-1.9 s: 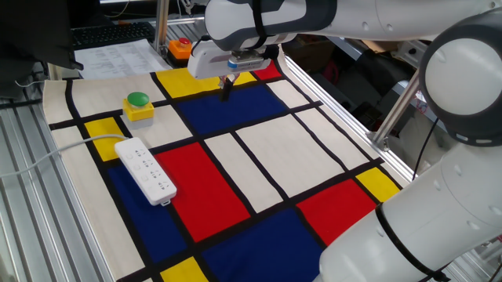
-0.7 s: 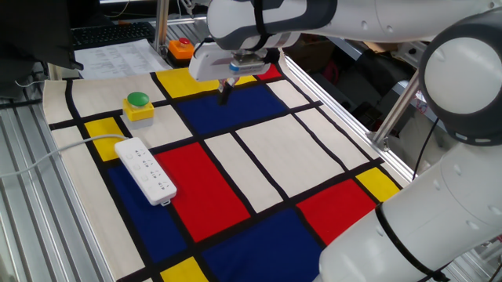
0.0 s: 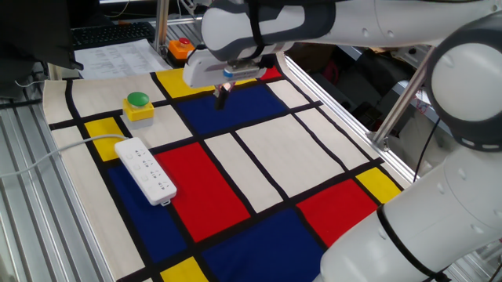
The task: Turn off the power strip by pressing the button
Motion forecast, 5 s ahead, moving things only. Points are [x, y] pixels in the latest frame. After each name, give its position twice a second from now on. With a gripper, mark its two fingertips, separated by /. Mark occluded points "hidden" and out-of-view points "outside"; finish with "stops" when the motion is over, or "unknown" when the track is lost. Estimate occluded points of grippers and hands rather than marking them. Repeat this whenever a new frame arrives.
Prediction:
gripper: [218, 108]/[218, 108] [217, 113]/[217, 113] [215, 117]/[215, 117] [215, 118]/[215, 118] [214, 118]/[214, 118] [213, 120]/[213, 120] stops

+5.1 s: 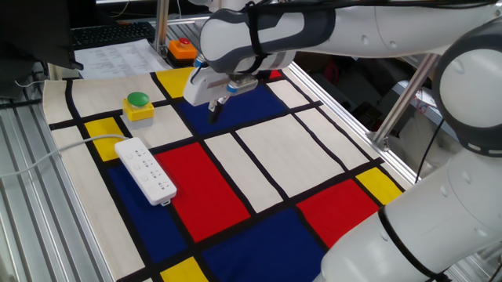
gripper: [211, 121]/[211, 121] [206, 122]/[206, 122] [200, 124]/[200, 124] [184, 138]/[184, 138] [174, 151]/[174, 151] [169, 161]/[169, 161] stops

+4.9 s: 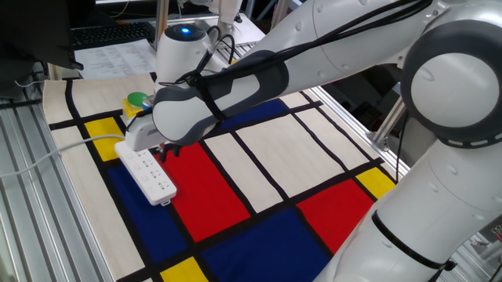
gripper: [168, 158]/[168, 158] [168, 158]/[168, 158] [175, 155]/[162, 161] [180, 157]/[151, 170] [185, 162]/[157, 175] [181, 164]/[151, 175] [181, 167]/[151, 178] [181, 172]/[151, 183] [182, 174]/[153, 185] [183, 178]/[154, 189] [183, 178]/[154, 189]

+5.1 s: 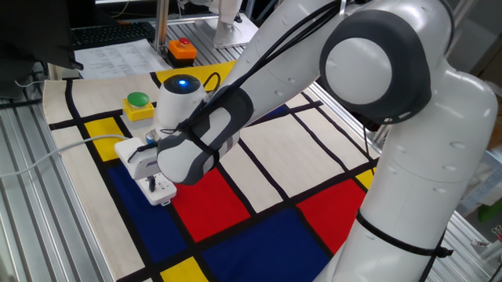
gripper: [183, 178]/[154, 189] [182, 178]/[153, 189] [181, 178]/[152, 189] [183, 171]/[153, 182] [181, 164]/[151, 175] [180, 157]/[150, 168] [182, 147]/[152, 157] [187, 135]/[158, 145] [193, 127]/[164, 138] [201, 116]/[173, 127] [209, 108]/[182, 120]

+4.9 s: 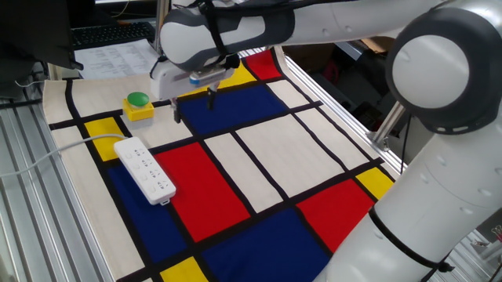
gripper: [207, 109]/[179, 121] [213, 109]/[186, 120] [221, 109]/[192, 118] [223, 112]/[194, 118] [224, 112]/[195, 119] [224, 112]/[195, 119] [224, 112]/[195, 119] [224, 112]/[195, 119] [210, 115]/[210, 115] [214, 108]/[214, 108] [222, 104]/[222, 104]

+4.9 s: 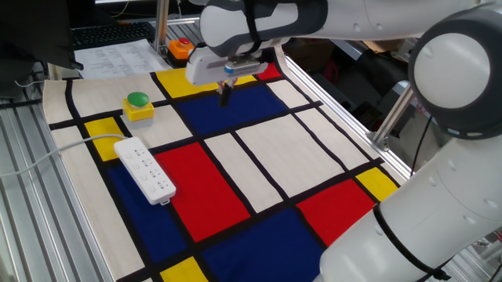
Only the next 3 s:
gripper: [221, 104]/[221, 104] [231, 106]/[231, 106] [237, 108]/[237, 108] [239, 108]/[239, 108] [244, 104]/[244, 104] [250, 108]/[250, 108] [251, 112]/[251, 112]

